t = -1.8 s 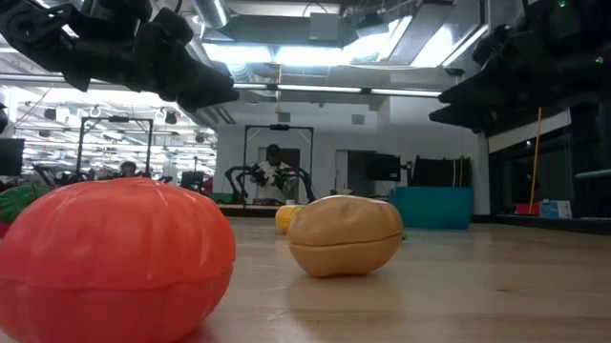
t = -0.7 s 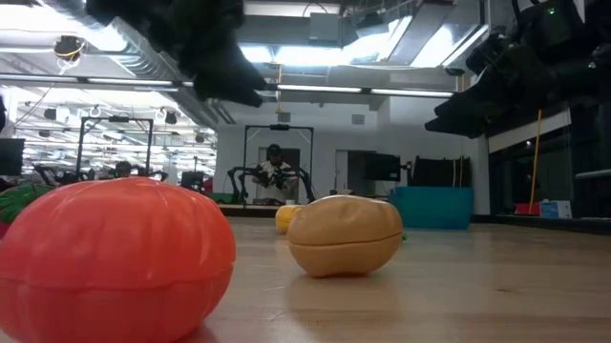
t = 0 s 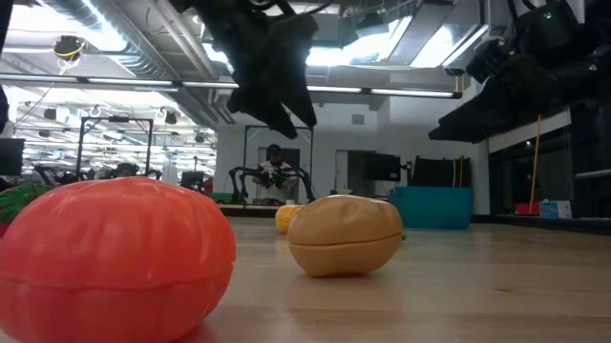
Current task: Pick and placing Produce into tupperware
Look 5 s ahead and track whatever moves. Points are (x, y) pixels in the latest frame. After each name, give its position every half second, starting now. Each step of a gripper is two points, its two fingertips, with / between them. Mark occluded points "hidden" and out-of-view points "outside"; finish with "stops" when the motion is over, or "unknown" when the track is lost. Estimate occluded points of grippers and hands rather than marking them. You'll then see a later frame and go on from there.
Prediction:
yellow toy banana: (313, 219) (313, 219) (313, 219) (313, 219) (313, 219) (315, 219) (319, 206) (318, 145) (287, 96) (257, 67) (253, 65)
robot's left gripper: (293, 136)/(310, 125) (287, 147)/(306, 136) (286, 189)/(307, 182) (289, 215)/(312, 210) (292, 232)/(314, 229) (303, 228)/(318, 228) (306, 227)/(316, 228) (312, 135)/(319, 131) (282, 95)/(286, 88) (261, 82)/(259, 71) (259, 83)/(255, 72)
robot's right gripper: (439, 124)/(428, 137) (444, 135)/(433, 146) (445, 136)/(434, 148) (445, 137)/(434, 148) (448, 140)/(436, 152) (448, 140)/(436, 152) (451, 146)/(439, 157) (451, 145)/(439, 157) (450, 143)/(438, 155) (461, 123)/(438, 140) (459, 101)/(434, 121)

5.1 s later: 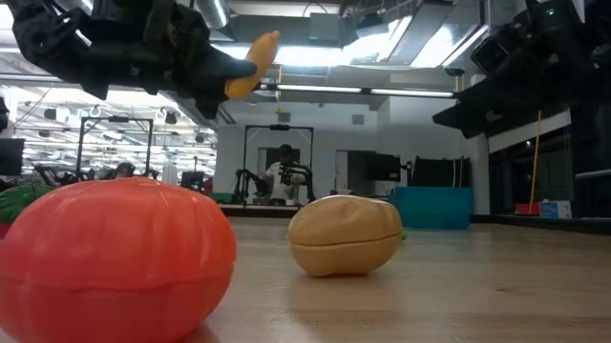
yellow toy banana: (254, 66) (274, 66) (324, 69) (363, 71) (375, 69) (375, 71) stops
robot's left gripper: (261, 83)/(257, 72) (283, 84)/(279, 73) (329, 90)/(327, 79) (370, 90)/(370, 80) (378, 84)/(378, 74) (379, 87)/(378, 77) (378, 89)/(378, 78) (379, 92)/(380, 74) (379, 94)/(381, 75) (379, 100)/(381, 82) (380, 105)/(382, 89)
robot's right gripper: (458, 98)/(433, 119) (457, 96)/(433, 119) (446, 68)/(422, 86) (420, 69)/(401, 85) (395, 57)/(374, 74) (363, 60)/(346, 74) (357, 64)/(348, 71) stops

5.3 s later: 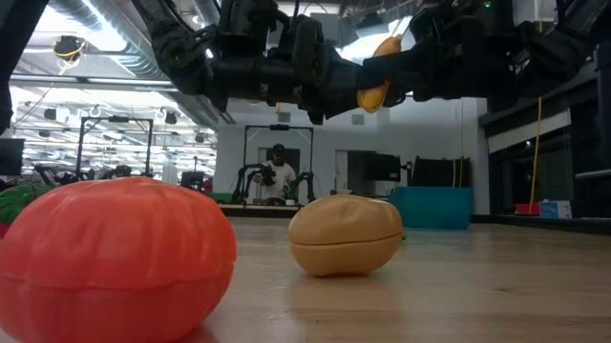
yellow toy banana: (380, 74) (416, 194) (381, 220) (373, 225) (372, 225) (372, 225) (372, 225) (373, 222) (388, 177) (414, 109) (440, 91)
robot's left gripper: (379, 105)/(382, 92) (377, 118)/(379, 110) (369, 106)/(370, 101) (314, 99)/(315, 96) (284, 102)/(284, 100) (283, 108)/(283, 107) (282, 112)/(282, 112) (282, 114)/(282, 113) (282, 116)/(281, 114) stops
robot's right gripper: (362, 61)/(351, 70) (360, 50)/(357, 52) (380, 56)/(373, 61) (395, 118)/(382, 127) (388, 167)/(377, 174) (364, 207)/(358, 210) (370, 233)/(366, 232) (366, 234)/(365, 233) (385, 186)/(383, 188) (423, 122)/(420, 128) (440, 105)/(434, 112)

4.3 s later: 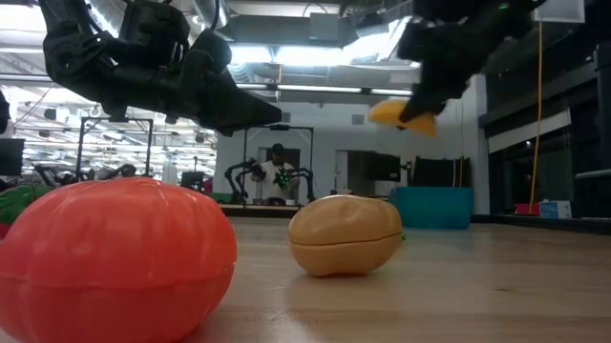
yellow toy banana: (403, 116) (430, 98) (456, 80) (455, 78) (451, 105) (440, 131) (427, 160) (426, 184) hidden hidden hidden
robot's right gripper: (402, 121)/(399, 128) (432, 109)/(427, 116) (452, 75)/(443, 83) (450, 73)/(441, 81) (437, 106)/(440, 110) (436, 144)/(438, 145) (422, 168)/(423, 170) (419, 197)/(421, 198) (418, 196)/(421, 200) (403, 131)/(405, 140) (431, 66)/(421, 82)

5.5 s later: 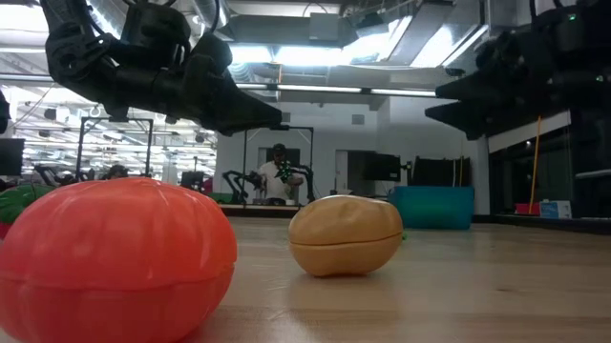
robot's left gripper: (282, 121)/(281, 117) (280, 127)/(279, 124) (279, 127)/(279, 126) (280, 119)/(280, 118) (239, 111)/(237, 110) (184, 69)/(177, 63) (155, 77)/(143, 59) (165, 89)/(152, 75) (180, 98)/(164, 77) (128, 139)/(131, 86) (106, 144)/(106, 95)
robot's right gripper: (435, 94)/(424, 113) (427, 116)/(415, 129) (428, 124)/(411, 135) (427, 117)/(410, 129) (426, 116)/(409, 128) (424, 117)/(409, 129) (427, 112)/(411, 129) (443, 105)/(420, 125) (443, 105)/(420, 125) (444, 110)/(422, 132) (450, 126)/(429, 149)

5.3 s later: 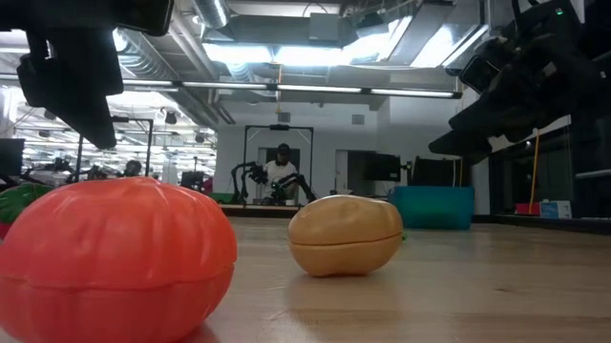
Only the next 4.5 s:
dark toy eggplant: hidden hidden hidden hidden hidden hidden hidden hidden (258, 50) (289, 50)
robot's left gripper: (108, 143)/(109, 94) (91, 222)/(104, 202) (74, 244)/(88, 230) (84, 258)/(97, 253) (90, 258)/(104, 258) (95, 257)/(101, 260) (102, 256)/(106, 258) (174, 157)/(177, 151) (241, 68)/(244, 62) (300, 67)/(302, 59)
robot's right gripper: (450, 126)/(429, 149) (450, 126)/(429, 149) (450, 126)/(429, 149) (452, 131)/(431, 154) (453, 134)/(433, 157) (453, 134)/(433, 157) (453, 135)/(433, 158) (454, 137)/(434, 159) (463, 127)/(436, 149) (458, 71)/(434, 90)

